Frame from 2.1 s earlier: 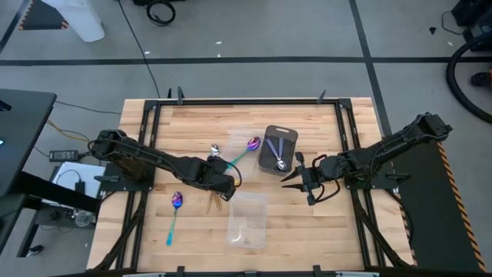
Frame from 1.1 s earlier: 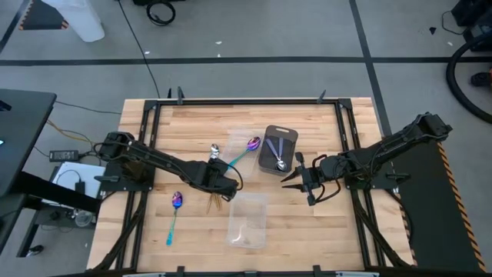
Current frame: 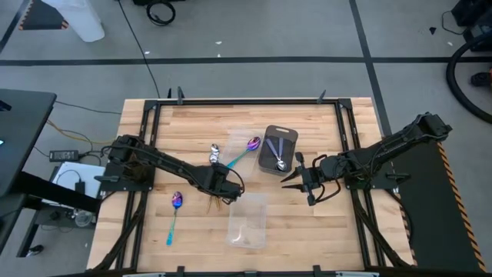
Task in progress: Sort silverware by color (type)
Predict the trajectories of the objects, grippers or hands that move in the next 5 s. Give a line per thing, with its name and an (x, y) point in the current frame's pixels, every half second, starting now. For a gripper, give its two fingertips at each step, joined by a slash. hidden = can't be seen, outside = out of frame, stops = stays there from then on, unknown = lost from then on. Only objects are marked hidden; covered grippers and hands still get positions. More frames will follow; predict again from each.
clear plastic container: (248, 220) (248, 220) (248, 220) (245, 217) (240, 209) stops

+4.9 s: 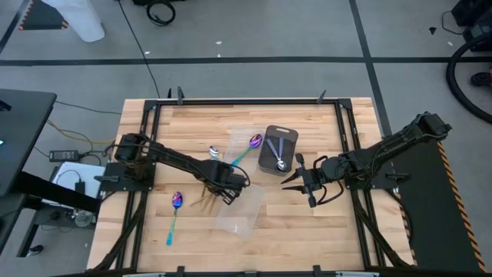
gold spoon: (216, 193) (217, 192) (221, 193) (228, 195) (236, 196) (241, 200) (241, 203) (241, 207) stops
robot's left gripper: (218, 188)/(218, 188) (219, 186)/(219, 186) (226, 185)/(226, 185) (237, 186)/(237, 186) (243, 189)/(243, 189) (244, 196)/(244, 196) (246, 199)/(246, 199) (240, 199)/(240, 200) (224, 195)/(225, 195) (214, 185)/(215, 185) (213, 180)/(217, 183)

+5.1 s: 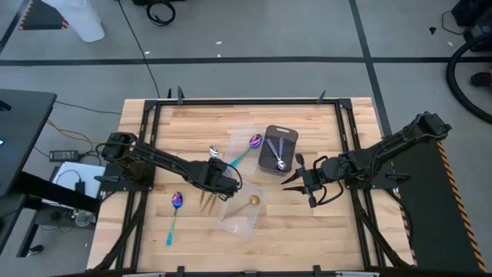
gold spoon: (205, 187) (205, 187) (205, 185) hidden hidden hidden hidden (234, 199) (235, 202) stops
robot's left gripper: (212, 179)/(217, 182) (205, 179)/(210, 182) (208, 181)/(209, 182) (211, 181)/(211, 181) (217, 179)/(218, 179) (230, 187)/(231, 187) (240, 188)/(240, 189) (244, 198)/(244, 198) (243, 201)/(243, 202) (241, 203)/(243, 206) (237, 201)/(239, 203)

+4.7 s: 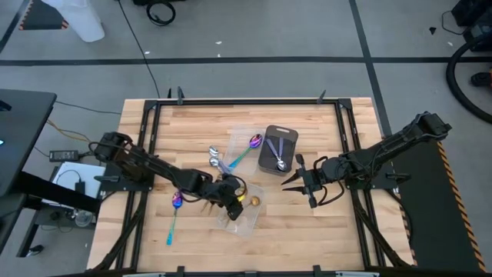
gold spoon: (213, 193) (213, 193) (213, 193) (213, 193) (213, 193) (213, 193) (213, 193) (213, 193) (213, 193) (204, 200) (201, 202)
gold spoon: (215, 194) (215, 194) (215, 194) (215, 194) (215, 194) (215, 194) (215, 194) (215, 194) (215, 194) (209, 199) (206, 202)
robot's left gripper: (240, 203)/(242, 206) (232, 196)/(234, 199) (223, 191)/(226, 194) (216, 182)/(219, 185) (215, 169)/(218, 172) (213, 158)/(216, 160) (209, 150)/(214, 152) (209, 147)/(214, 149) (209, 148)/(214, 150) (215, 148)/(215, 148) (216, 146)/(217, 146)

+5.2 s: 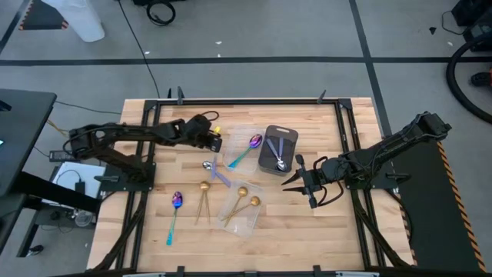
silver spoon with lavender handle: (215, 159) (223, 160) (232, 158) (249, 154) (261, 152) (266, 152) (267, 153) (268, 154) (269, 154) (272, 152) (277, 153)
robot's left gripper: (217, 142)/(218, 142) (225, 142)/(225, 142) (232, 141)/(232, 141) (250, 135)/(250, 135) (265, 131)/(265, 132) (273, 129)/(273, 129) (282, 131)/(282, 132) (284, 136)/(284, 137) (283, 137)/(284, 140) (275, 144)/(277, 153) (267, 160)/(270, 168)
robot's right gripper: (284, 191)/(282, 185) (283, 190)/(282, 185) (283, 190)/(281, 185) (282, 188)/(281, 183) (282, 188)/(281, 183) (279, 165)/(280, 159) (275, 157)/(277, 147) (275, 154)/(276, 148) (275, 151)/(275, 149) (277, 154)/(277, 151) (282, 150)/(282, 147)

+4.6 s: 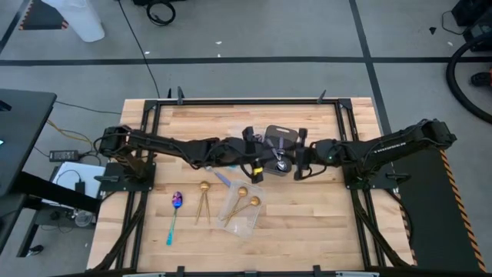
robot's left gripper: (273, 147)/(276, 156) (267, 162)/(270, 170) (267, 163)/(270, 170) (266, 168)/(269, 176) (260, 170)/(264, 178) (238, 168)/(243, 174) (223, 172)/(227, 180) (215, 174)/(216, 181) (221, 170)/(222, 178) (220, 169)/(221, 176) (218, 175)/(218, 179)
robot's right gripper: (278, 152)/(278, 150) (283, 149)/(283, 147) (286, 149)/(285, 147) (282, 149)/(281, 147) (281, 147)/(279, 143) (282, 146)/(282, 141) (283, 164)/(283, 159) (282, 185)/(281, 179) (279, 189)/(277, 182) stops

